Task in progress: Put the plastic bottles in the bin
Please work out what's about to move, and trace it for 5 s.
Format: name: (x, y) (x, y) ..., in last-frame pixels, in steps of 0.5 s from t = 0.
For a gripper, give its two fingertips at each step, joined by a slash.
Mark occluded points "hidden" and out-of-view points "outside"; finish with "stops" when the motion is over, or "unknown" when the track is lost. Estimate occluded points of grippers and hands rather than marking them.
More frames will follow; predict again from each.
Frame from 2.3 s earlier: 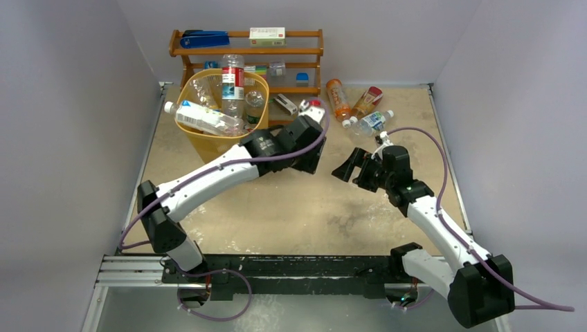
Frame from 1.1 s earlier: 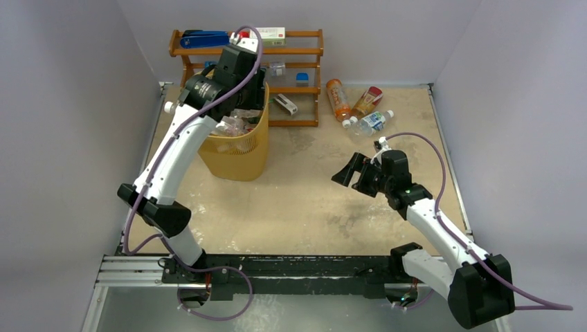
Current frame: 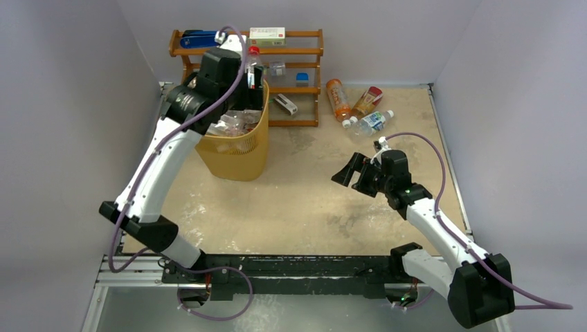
clear bottle with blue label: (371, 125) (371, 125) (371, 125) (371, 125) (371, 124) (371, 123) (362, 138) (348, 162) (334, 184) (323, 184) (316, 182)
amber bottle with red and gold label: (366, 104) (366, 104) (366, 104) (366, 104) (362, 102) (356, 100) (351, 98) stops
clear bottle with white label: (205, 118) (205, 118) (205, 118) (205, 118) (209, 117) (215, 114) stops
robot's left gripper: (230, 94)/(260, 96) (221, 125)/(249, 126) (235, 167)/(260, 167) (245, 166)/(268, 167) (257, 169)/(279, 169) (260, 168)/(282, 171) (270, 172)/(293, 176) (277, 179)/(300, 183) (282, 185)/(306, 188) (294, 194)/(317, 194) (300, 189)/(320, 187)
robot's right gripper: (333, 178)/(351, 185) (334, 180)/(352, 187) (341, 176)/(359, 183) (341, 125)/(362, 137) (375, 106)/(391, 123) (369, 109)/(383, 126) (369, 120)/(380, 132) (351, 152)/(364, 162) (328, 166)/(341, 173) (313, 170)/(326, 177) (305, 165)/(316, 171)

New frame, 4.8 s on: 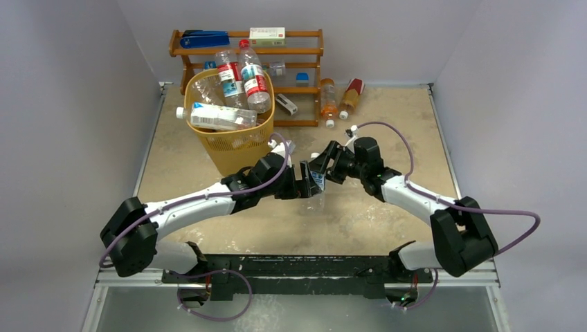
clear bottle with blue label: (316, 183) (312, 179) (306, 175) (291, 179) (268, 192) (254, 201) (252, 202) (251, 204) stops
robot's left gripper: (298, 191)/(320, 190) (303, 187)/(313, 185) (300, 169)/(312, 169) (270, 117)/(281, 115) (261, 150)/(281, 149) (248, 184)/(270, 185) (243, 191)/(266, 192) (242, 190)/(265, 191) (242, 190)/(265, 191) (241, 191)/(266, 191) (233, 206)/(258, 197)
robot's right gripper: (306, 167)/(317, 173) (305, 162)/(315, 169) (307, 146)/(321, 155) (312, 150)/(328, 160) (311, 168)/(329, 175) (293, 192)/(312, 196) (282, 196)/(296, 199) (275, 198)/(283, 201) (276, 199)/(278, 200) (277, 189)/(285, 190) (271, 181)/(280, 181)

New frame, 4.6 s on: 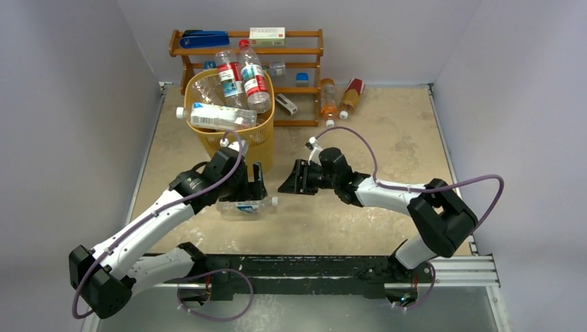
clear bottle with blue label: (246, 205) (246, 203) (246, 202) (245, 207) (244, 210) (242, 200) (238, 164) (234, 108) (230, 80) (226, 73) (226, 80)
robot's left gripper: (241, 195)/(266, 193) (232, 208)/(255, 195) (232, 210)/(250, 190) (230, 214)/(246, 192) (233, 222)/(250, 200) (238, 213)/(249, 202) (225, 175)/(234, 162) (203, 119)/(208, 103) (233, 84)/(245, 66) (224, 85)/(231, 67) (219, 89)/(228, 65)
robot's right gripper: (279, 190)/(288, 190) (268, 177)/(277, 176) (266, 183)/(273, 183) (264, 208)/(270, 207) (265, 213)/(273, 212) (271, 210)/(279, 209) (275, 209)/(284, 207) (272, 203)/(281, 202) (280, 203)/(289, 201) stops

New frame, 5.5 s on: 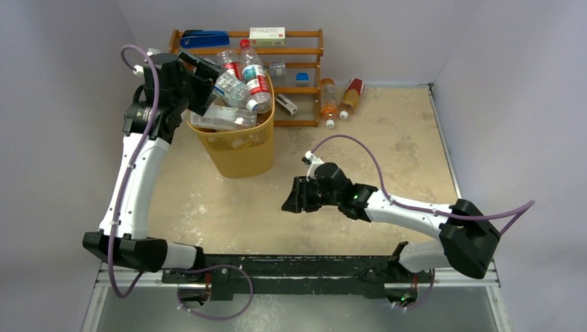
amber bottle with red and gold label: (350, 98) (350, 98) (350, 98) (350, 98) (350, 98) (350, 98) (351, 99) (353, 100) (356, 100) (358, 101) (334, 82)
robot's left gripper: (213, 94)/(224, 69) (223, 71)/(233, 51) (270, 88)/(288, 77) (300, 145)/(324, 145) (276, 179)/(300, 181) (272, 189)/(297, 190) (274, 190)/(299, 192) (276, 189)/(301, 190) (276, 189)/(301, 190) (274, 186)/(298, 187) (225, 170)/(252, 161)
robot's right gripper: (282, 207)/(292, 206) (279, 208)/(298, 205) (320, 155)/(341, 160) (352, 123)/(373, 131) (344, 101)/(361, 107) (339, 109)/(352, 114) (339, 111)/(352, 117) (343, 114)/(352, 118) (347, 119)/(353, 122) (355, 124)/(362, 126) (335, 112)/(344, 112)

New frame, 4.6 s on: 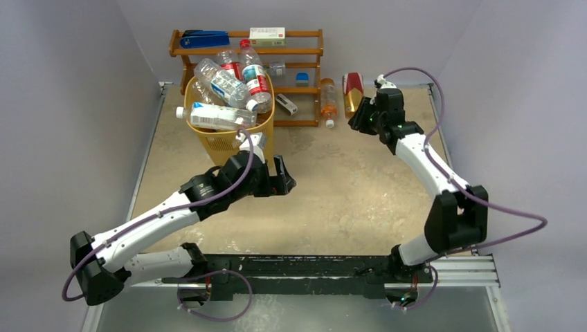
amber bottle with red and gold label: (353, 98) (321, 78) (270, 74) (248, 84) (225, 94) (214, 99) stops
robot's left gripper: (270, 183)/(294, 182) (200, 165)/(225, 152) (181, 175)/(205, 158) (185, 177)/(210, 160) (185, 176)/(210, 159) (199, 156)/(230, 141) (195, 148)/(227, 134) (196, 130)/(230, 117) (217, 90)/(255, 81) (284, 128)/(316, 133) (279, 133)/(311, 137)
robot's right gripper: (350, 122)/(358, 124) (326, 106)/(335, 104) (278, 104)/(287, 99) (240, 110)/(247, 103) (241, 114)/(250, 105) (244, 114)/(257, 102) (251, 118)/(271, 101) (311, 93)/(340, 86) (367, 100)/(387, 106) (349, 106)/(363, 109) (327, 114)/(339, 115)

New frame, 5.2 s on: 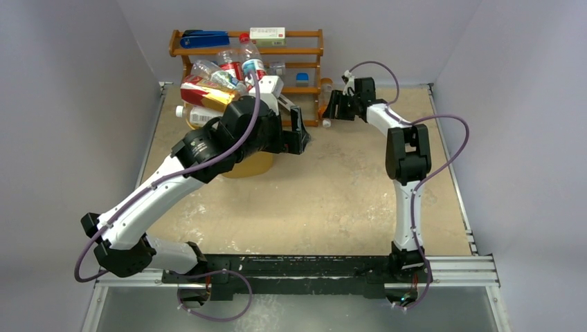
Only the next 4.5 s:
orange bottle: (326, 101) (328, 100) (332, 104) (321, 93) (303, 72) (285, 52) (261, 58) (246, 64) (243, 70) (242, 73)
robot's left gripper: (278, 133)/(310, 137) (269, 132)/(302, 136) (236, 131)/(270, 130) (203, 138)/(237, 130) (194, 146)/(227, 135) (189, 158)/(220, 146) (189, 168)/(220, 157) stops
robot's right gripper: (324, 116)/(336, 117) (326, 118)/(333, 119) (331, 130)/(337, 131) (343, 118)/(349, 118) (337, 98)/(344, 95) (302, 88)/(310, 83) (278, 87)/(285, 82) (270, 96)/(277, 90) (269, 99)/(277, 91) (266, 102)/(278, 89)

